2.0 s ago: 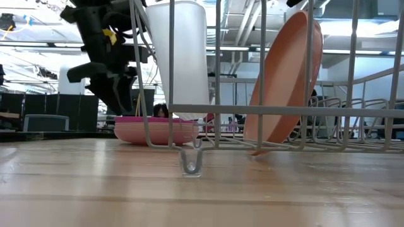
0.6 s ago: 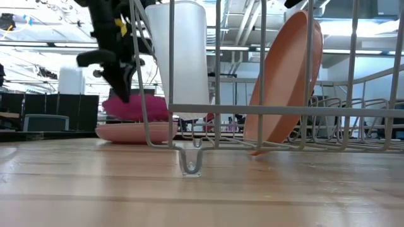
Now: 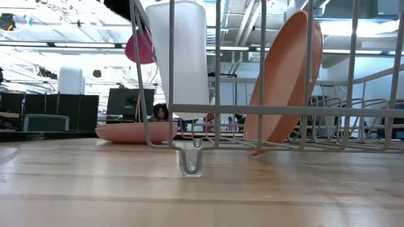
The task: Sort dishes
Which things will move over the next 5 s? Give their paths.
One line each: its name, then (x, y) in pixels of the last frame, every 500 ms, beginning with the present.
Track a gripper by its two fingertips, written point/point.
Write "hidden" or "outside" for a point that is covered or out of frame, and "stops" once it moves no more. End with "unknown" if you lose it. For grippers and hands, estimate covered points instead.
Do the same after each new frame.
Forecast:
magenta plate: (158, 43) (176, 18) (189, 12) (201, 6) (214, 2) (225, 3) hidden hidden hidden (351, 18) (353, 24)
robot's left gripper: (150, 28)/(150, 28) outside outside outside outside outside outside outside outside outside outside

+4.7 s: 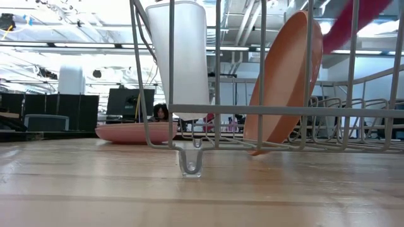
magenta plate: (351, 18) (354, 28) (356, 39) (359, 49) (357, 45) (357, 43) (356, 43) (350, 29) (347, 10) (352, 6) (351, 6)

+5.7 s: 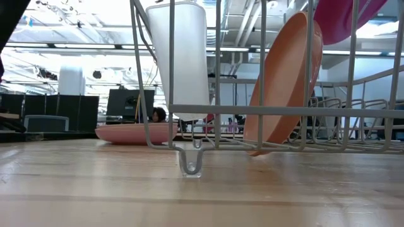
magenta plate: (350, 6) (351, 7) (352, 9) (348, 7) (348, 5) (349, 3) (339, 2) (326, 1) hidden hidden hidden

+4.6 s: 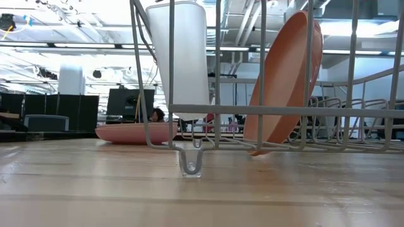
magenta plate: hidden hidden (264, 1) (270, 0) hidden (235, 0) (239, 1) (242, 1) (243, 1) (243, 1) (244, 4)
robot's left gripper: outside outside outside outside outside (208, 8)/outside (213, 7)/(218, 5) (215, 6)/(215, 5) (214, 8)/(222, 3) (218, 8)/(218, 8) (218, 8)/(218, 8)

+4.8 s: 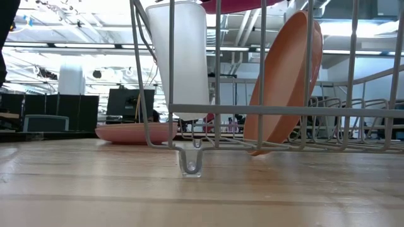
magenta plate: (244, 1) (244, 9) (245, 10) (222, 0) hidden hidden hidden hidden hidden hidden hidden
robot's left gripper: (218, 8)/(218, 8) (217, 10)/(217, 10) (217, 7)/(217, 7) outside outside outside outside outside outside outside outside

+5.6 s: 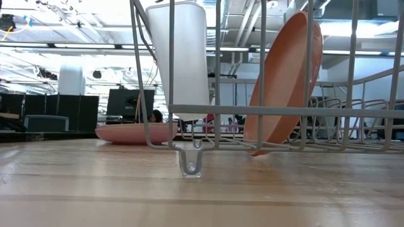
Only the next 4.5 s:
robot's right gripper: outside outside outside outside outside outside outside outside outside (340, 33)/(340, 33)

